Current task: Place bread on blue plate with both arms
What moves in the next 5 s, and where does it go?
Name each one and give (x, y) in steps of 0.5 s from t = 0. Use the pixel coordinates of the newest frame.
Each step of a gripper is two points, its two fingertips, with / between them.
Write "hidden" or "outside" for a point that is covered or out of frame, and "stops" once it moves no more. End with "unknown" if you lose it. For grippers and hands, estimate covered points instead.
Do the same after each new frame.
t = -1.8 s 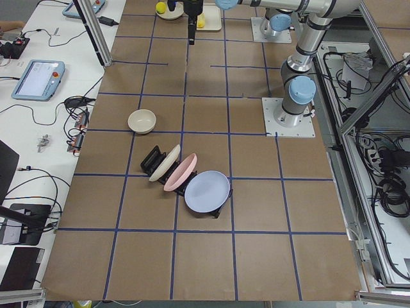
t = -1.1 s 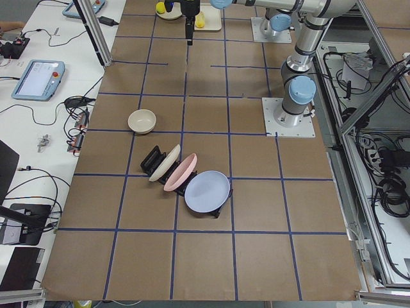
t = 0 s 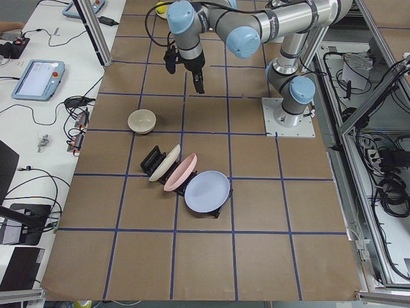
yellow bread: hidden (199, 19) (199, 19) (199, 19) (199, 19) (197, 16) (196, 12) (194, 2) hidden hidden hidden
left gripper (near arm): (201, 94)/(201, 90) (213, 131)/(214, 128) (208, 163)/(210, 159) (202, 194)/(203, 190) (196, 218)/(197, 214) (189, 216)/(190, 210) (185, 213)/(187, 207) (188, 212)/(189, 206) (189, 211)/(190, 206) (190, 210)/(191, 206) (191, 208)/(192, 206)
right gripper (far arm): outside outside outside outside (193, 14)/(206, 16) (193, 13)/(203, 14) (193, 10)/(200, 11) (191, 1)/(199, 2) outside outside outside

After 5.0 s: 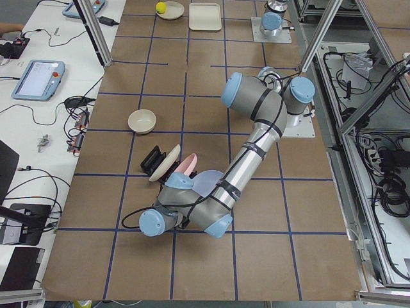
blue plate: (207, 191) (208, 190) (208, 188) (211, 169) (213, 150) (211, 128) (203, 100) (195, 73) (189, 57) (185, 60) (182, 62)
left gripper (near arm): (191, 208)/(192, 206) (192, 208)/(192, 206) (193, 206)/(193, 204) (197, 184)/(197, 182) (201, 163)/(201, 161) (200, 139)/(200, 137) (192, 110)/(192, 108) (184, 82)/(184, 80) (178, 66)/(178, 63) (175, 68)/(175, 65) (174, 68)/(174, 65)

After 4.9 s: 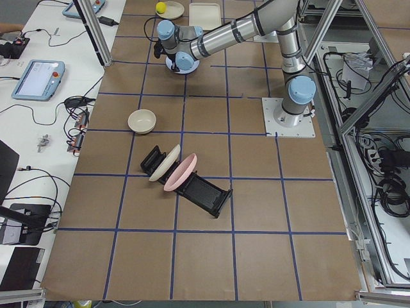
yellow bread: hidden hidden hidden (188, 29) (180, 49) (181, 55) (182, 61) stops
left gripper (near arm): (173, 69)/(172, 66) (179, 65)/(178, 62) (185, 61)/(184, 58) (187, 56)/(186, 53) (180, 49)/(180, 47) stops
right gripper (far arm): outside outside outside (184, 26)/(192, 30) (177, 42)/(190, 45) (176, 36)/(189, 40) (176, 30)/(188, 36) (176, 23)/(188, 28) (176, 17)/(188, 21) outside outside

